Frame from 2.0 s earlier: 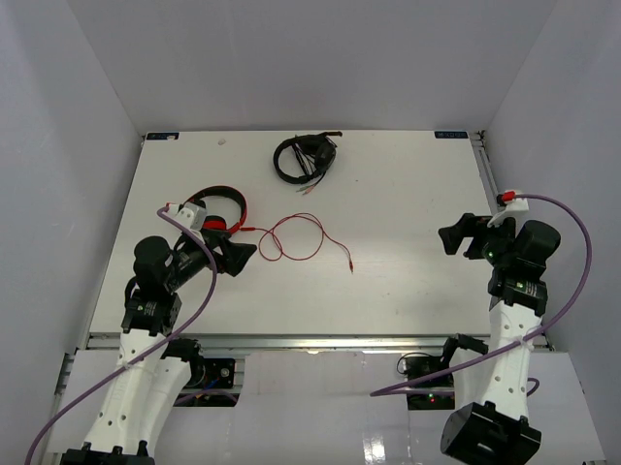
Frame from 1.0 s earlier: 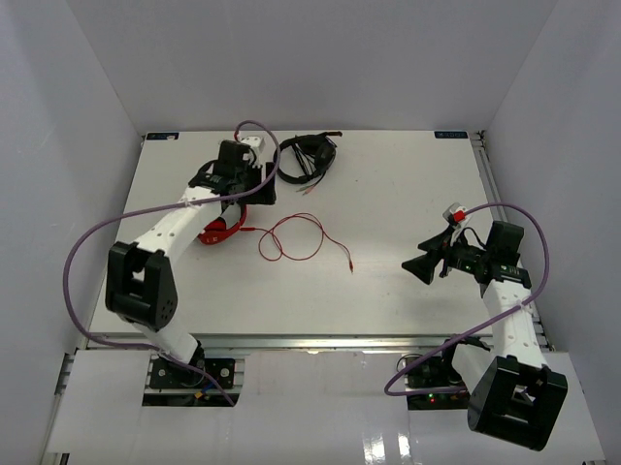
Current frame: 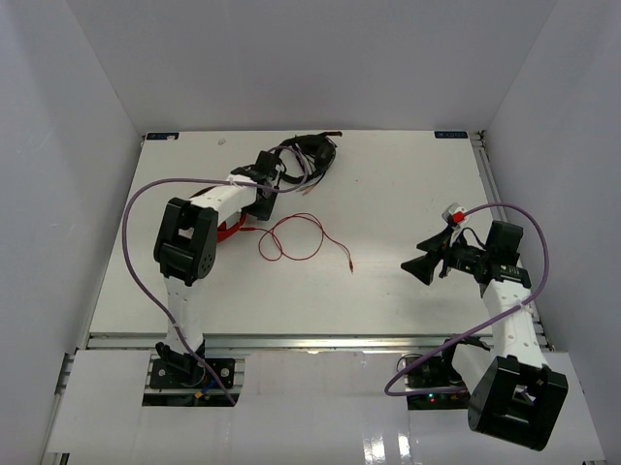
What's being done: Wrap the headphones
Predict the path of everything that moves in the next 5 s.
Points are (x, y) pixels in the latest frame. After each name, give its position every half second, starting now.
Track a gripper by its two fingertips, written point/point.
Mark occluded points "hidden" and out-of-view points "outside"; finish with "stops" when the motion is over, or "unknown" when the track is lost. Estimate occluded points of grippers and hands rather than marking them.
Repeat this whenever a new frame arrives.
red headphones: (215, 214) (215, 214) (215, 213) (215, 211) (254, 194) (306, 231) (312, 238) (296, 236) (285, 236) (287, 240) (285, 241)
red headphone cable: (297, 239) (297, 239) (296, 239) (295, 239) (303, 241) (330, 234) (335, 234) stops
robot's left gripper: (238, 210)/(257, 217) (232, 194)/(253, 198) (232, 202)/(247, 199) (243, 205)/(243, 205) (279, 177)/(280, 177) (320, 219)/(320, 218) (321, 221)/(321, 220) (290, 222)/(295, 215) (259, 232)/(274, 227) (253, 235)/(269, 236) (251, 236)/(256, 237)

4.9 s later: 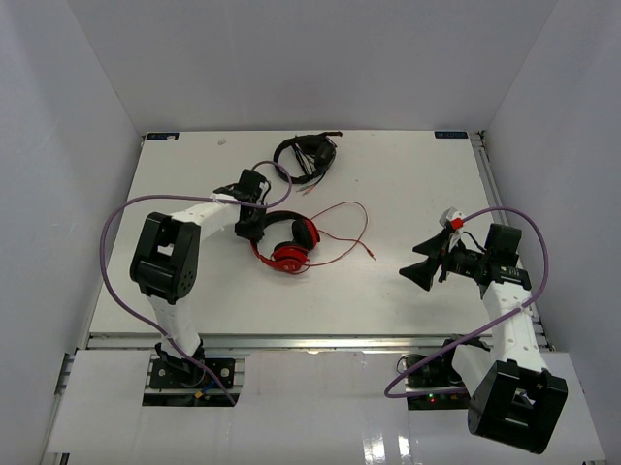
red headphones: (285, 242) (285, 238) (290, 233) (287, 240) (286, 240) (286, 238) (288, 235) (286, 241) (285, 248) (285, 253) (284, 261)
red headphone cable: (338, 237) (337, 236) (339, 233) (337, 243) (334, 257) (331, 266) (330, 264) (333, 269) (339, 262) (345, 250) (346, 241)
robot's left gripper: (251, 238)/(258, 239) (253, 229)/(262, 231) (263, 221)/(265, 222) (256, 233)/(258, 233) (247, 229)/(249, 228) (258, 241)/(260, 240) (262, 239)/(263, 238) (261, 244)/(263, 244) (260, 246)/(262, 246) (260, 255)/(261, 254) (253, 259)/(255, 259)
robot's right gripper: (399, 269)/(412, 248) (399, 269)/(412, 249) (399, 269)/(412, 249) (390, 288)/(397, 259) (379, 283)/(379, 247) (342, 286)/(337, 250) (336, 286)/(327, 250) (335, 285)/(325, 248) (321, 265)/(321, 264) (360, 222)/(360, 222) (368, 192)/(368, 191)

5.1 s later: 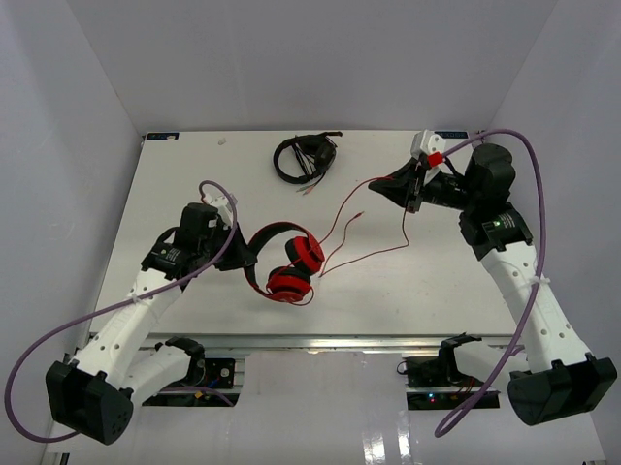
red headphones: (284, 263) (303, 287) (307, 277) (314, 233) (313, 163) (315, 153) (310, 147) (284, 119) (284, 121) (288, 138) (292, 154)
red headphone cable: (346, 239) (346, 238) (349, 242) (346, 235) (336, 208) (332, 202) (327, 198) (306, 172) (295, 165) (297, 171) (299, 176)
robot's left gripper: (254, 260)/(256, 259) (277, 270)/(279, 271) (281, 255)/(283, 256) (293, 206)/(295, 207) (279, 169)/(281, 167) (278, 164)/(280, 162) (279, 162)/(281, 160) (254, 144)/(255, 142) (257, 150)/(258, 148) (256, 160)/(258, 158) (267, 179)/(268, 177)
robot's right gripper: (369, 184)/(369, 184) (371, 170)/(372, 170) (378, 183)/(378, 183) (353, 220)/(354, 220) (334, 224)/(334, 223) (326, 234)/(326, 232) (327, 243)/(329, 233) (329, 263)/(327, 245) (329, 254)/(335, 224) (316, 254)/(321, 225) (291, 210)/(300, 181)

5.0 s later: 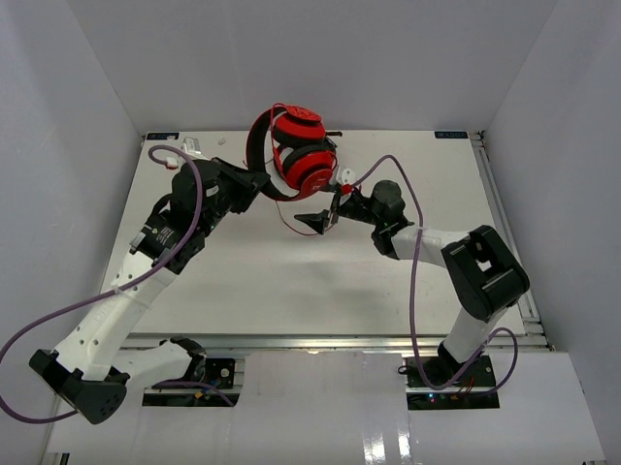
red headphones: (292, 153) (296, 162) (304, 164) (304, 163) (304, 164) (282, 154) (250, 139) (281, 104) (304, 131) (288, 130) (299, 204)
red headphone cable: (299, 176) (303, 177) (301, 177) (298, 174) (302, 174) (295, 174) (282, 172) (314, 148) (337, 175) (320, 188) (352, 211)
robot's left gripper: (266, 177)/(267, 175) (273, 186)/(275, 184) (285, 186)/(287, 184) (289, 183)/(290, 181) (292, 183)/(294, 181) (281, 176)/(282, 174) (240, 152)/(241, 150) (240, 119)/(242, 117) (262, 144)/(265, 143) (249, 141)/(251, 139) (267, 194)/(269, 193)
robot's right gripper: (294, 214)/(304, 185) (280, 205)/(287, 175) (254, 201)/(260, 169) (255, 206)/(258, 174) (244, 243)/(239, 221) (263, 257)/(263, 257) (296, 249)/(296, 248) (337, 223)/(337, 222) (356, 211)/(356, 211) (364, 234)/(364, 233) (368, 167)/(368, 166)

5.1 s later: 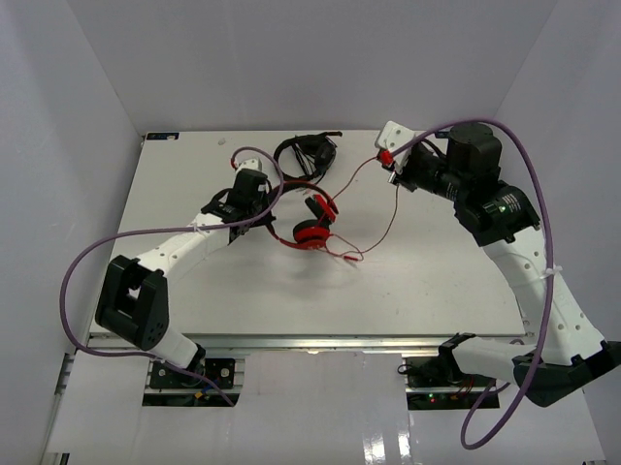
red headphones: (301, 215) (303, 254) (304, 270) (313, 278) (334, 297) (332, 309) (329, 313) (314, 289) (309, 246) (302, 177) (295, 118)
red headphone cable: (357, 214) (380, 212) (379, 218) (386, 201) (350, 241) (357, 227) (381, 213) (396, 209) (382, 217) (351, 198) (331, 170)
robot's left gripper: (266, 214)/(268, 213) (273, 240)/(275, 240) (278, 253)/(280, 254) (285, 264)/(288, 265) (316, 270)/(317, 271) (315, 284)/(317, 286) (310, 297)/(312, 299) (286, 270)/(289, 271) (269, 219)/(272, 219) (263, 161)/(266, 160) (253, 122)/(256, 121)
robot's right gripper: (377, 157)/(377, 157) (417, 127)/(418, 126) (433, 123)/(434, 123) (437, 87)/(437, 87) (352, 170)/(353, 170) (382, 129)/(383, 129) (433, 110)/(433, 110) (455, 125)/(456, 125) (440, 163)/(440, 163) (377, 202)/(377, 202) (335, 231)/(335, 231)

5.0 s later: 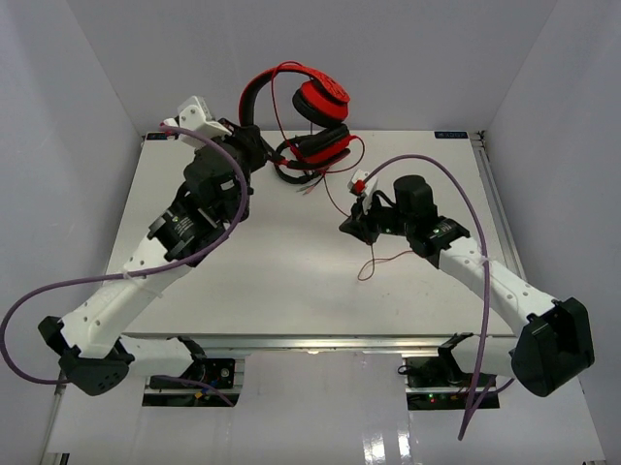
red headphones: (296, 118) (287, 112) (330, 204) (337, 233) (339, 233) (344, 185) (329, 135) (322, 124) (343, 171) (342, 257) (342, 263)
red headphone cable: (332, 171) (326, 167) (351, 221) (353, 240) (355, 239) (354, 196) (345, 169) (339, 161) (352, 185) (341, 258) (340, 269)
robot's left gripper: (253, 128)/(256, 126) (245, 127)/(248, 125) (280, 187)/(282, 187) (304, 217)/(306, 218) (305, 217)/(308, 218) (312, 178)/(315, 178) (299, 151)/(301, 149) (278, 135)/(280, 133) (300, 171)/(303, 171) (317, 230)/(320, 232) (320, 238)/(323, 239)
robot's right gripper: (339, 228)/(339, 227) (333, 229)/(333, 229) (352, 185)/(352, 185) (364, 187)/(364, 187) (360, 198)/(363, 194) (341, 229)/(344, 221) (340, 233)/(341, 230) (343, 233)/(344, 233) (349, 209)/(349, 208) (368, 220)/(368, 218) (366, 229)/(366, 227)

